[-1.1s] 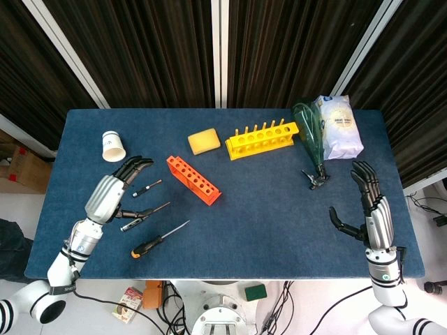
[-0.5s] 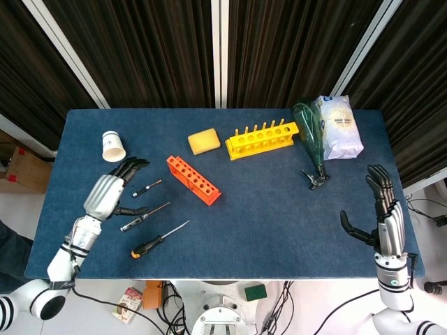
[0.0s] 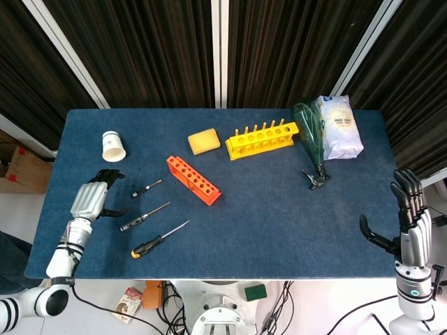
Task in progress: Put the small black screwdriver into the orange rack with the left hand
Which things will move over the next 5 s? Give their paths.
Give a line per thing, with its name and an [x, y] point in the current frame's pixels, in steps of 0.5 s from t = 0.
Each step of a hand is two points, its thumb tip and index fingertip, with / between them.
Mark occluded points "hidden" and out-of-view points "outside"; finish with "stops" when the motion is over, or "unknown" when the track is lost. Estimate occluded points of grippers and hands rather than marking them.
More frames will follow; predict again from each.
small black screwdriver: [147, 188] [147, 188] [147, 188] [146, 188] [146, 188] [147, 189] [145, 187] [142, 183] [141, 170] [160, 162] [177, 166]
left robot hand: [125, 212]/[125, 176] [140, 204]/[134, 179] [142, 198]/[137, 183] [138, 195]/[135, 186] [135, 195]/[134, 187] [135, 195]/[135, 187] [133, 191]/[133, 184] [130, 186]/[130, 180] [131, 172]/[132, 166] [152, 162]/[153, 156] [170, 164]/[172, 159]
right robot hand: [362, 215]/[391, 184] [362, 216]/[390, 184] [365, 217]/[395, 187] [368, 217]/[398, 186] [367, 216]/[396, 186] [366, 216]/[394, 187] [366, 216]/[394, 187] [367, 216]/[396, 187] [371, 217]/[402, 189] [373, 217]/[406, 188] [375, 216]/[408, 188]

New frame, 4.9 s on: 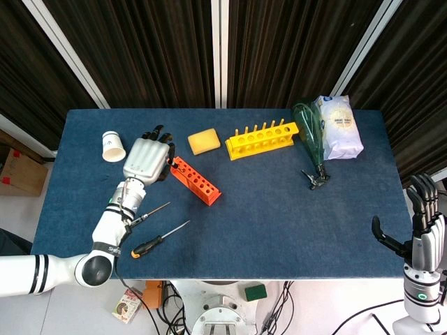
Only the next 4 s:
left robot hand: [170, 165]/[172, 159] [170, 164]/[172, 158] [171, 163]/[172, 158] [173, 165]/[175, 160] [176, 167]/[180, 161] [178, 167]/[182, 162] [178, 167]/[183, 161] [173, 173]/[188, 141] [168, 177]/[182, 138]
right robot hand: [375, 216]/[408, 188] [374, 215]/[407, 187] [373, 214]/[405, 186] [373, 213]/[404, 184] [374, 211]/[404, 183] [378, 210]/[407, 181] [379, 209]/[408, 180] [381, 209]/[411, 181] [383, 209]/[413, 181]

